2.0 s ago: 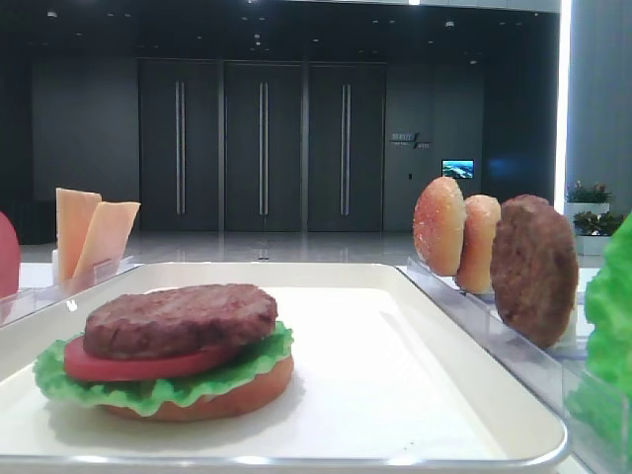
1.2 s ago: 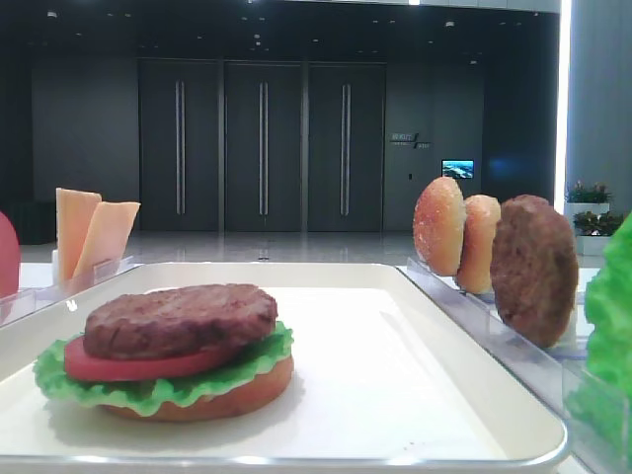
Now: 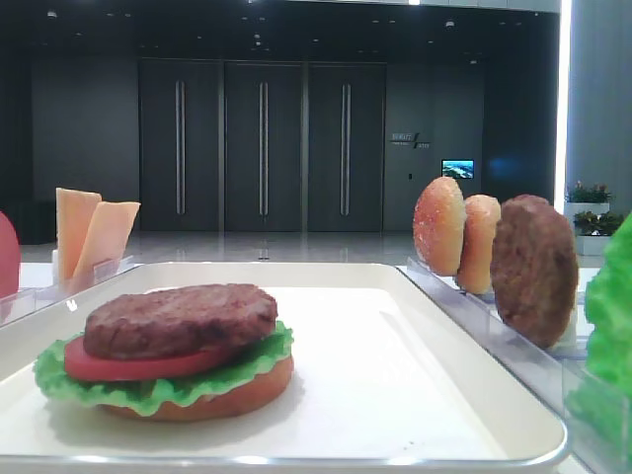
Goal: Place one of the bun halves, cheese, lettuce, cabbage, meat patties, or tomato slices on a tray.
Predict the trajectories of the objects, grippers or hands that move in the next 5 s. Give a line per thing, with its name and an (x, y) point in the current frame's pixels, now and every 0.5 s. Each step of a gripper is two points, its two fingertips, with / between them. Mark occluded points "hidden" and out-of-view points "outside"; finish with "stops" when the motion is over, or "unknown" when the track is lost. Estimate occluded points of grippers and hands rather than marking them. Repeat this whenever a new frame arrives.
orange cheese slice: (103, 247) (103, 247) (103, 247) (103, 247) (103, 247) (103, 247) (103, 247) (103, 247) (105, 248) (102, 245) (142, 137)
black robot gripper: outside outside (2, 135)/(0, 133) (62, 142)/(37, 141) (145, 153)/(88, 152) (139, 164)/(83, 159) (135, 207)/(78, 199) (141, 229)/(85, 221) (125, 236)/(112, 232) (113, 233)/(107, 229) (150, 122)/(145, 119)

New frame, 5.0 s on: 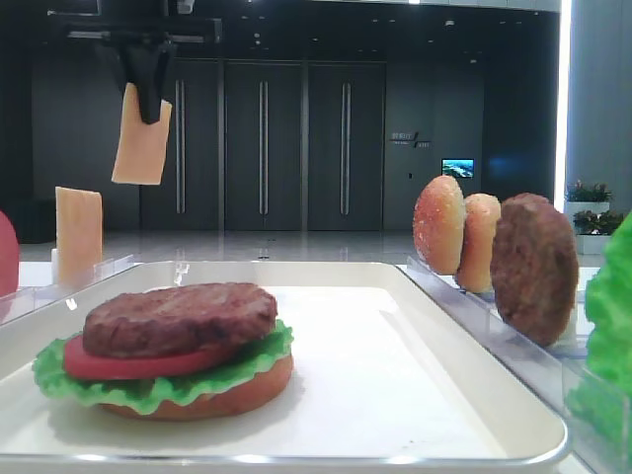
orange cheese slice: (142, 137) (88, 71) (35, 5) (1, 0) (0, 0) (0, 48) (0, 95) (116, 64) (155, 38) (148, 87) (172, 178)
black robot gripper: (150, 122)/(145, 119) outside outside outside outside outside outside (163, 0)/(153, 5) (128, 0)/(119, 1) (128, 43)/(117, 48) (159, 132)/(147, 140)

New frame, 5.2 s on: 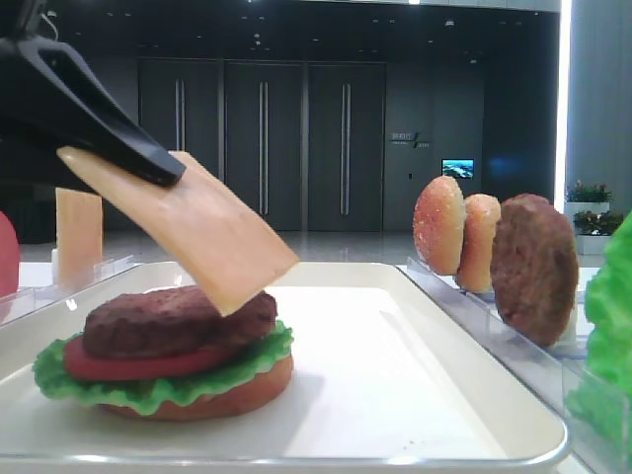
orange cheese slice: (188, 223) (188, 228) (179, 233) (159, 220) (166, 208) (173, 219) (180, 237) (184, 249) (184, 251) (184, 252) (187, 248)
black robot gripper: (176, 178)/(163, 186) (177, 182)/(165, 190) (167, 189)/(155, 197) (146, 180)/(134, 188) (153, 168)/(140, 176) (158, 177)/(146, 185) (164, 192)/(151, 201) (168, 203)/(155, 212) stops

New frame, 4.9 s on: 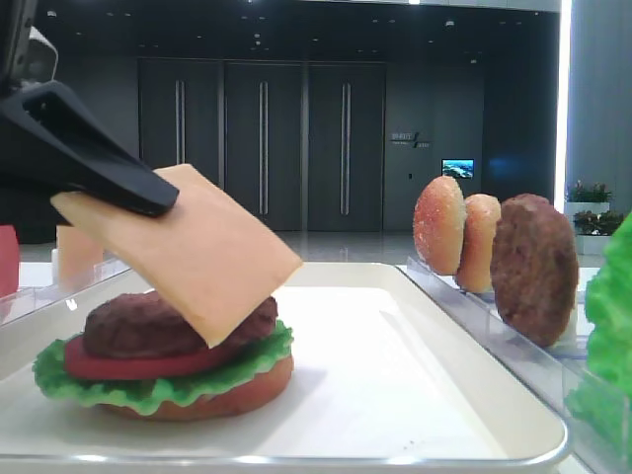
orange cheese slice: (186, 250) (192, 238) (181, 257) (174, 269) (166, 280) (165, 289) (163, 300) stops
black robot gripper: (169, 204)/(156, 213) (177, 194)/(163, 204) (172, 207)/(142, 235) (175, 200)/(115, 256) (169, 184)/(100, 264) (143, 161)/(93, 237) (140, 122)/(90, 198) (144, 89)/(94, 158) outside outside outside

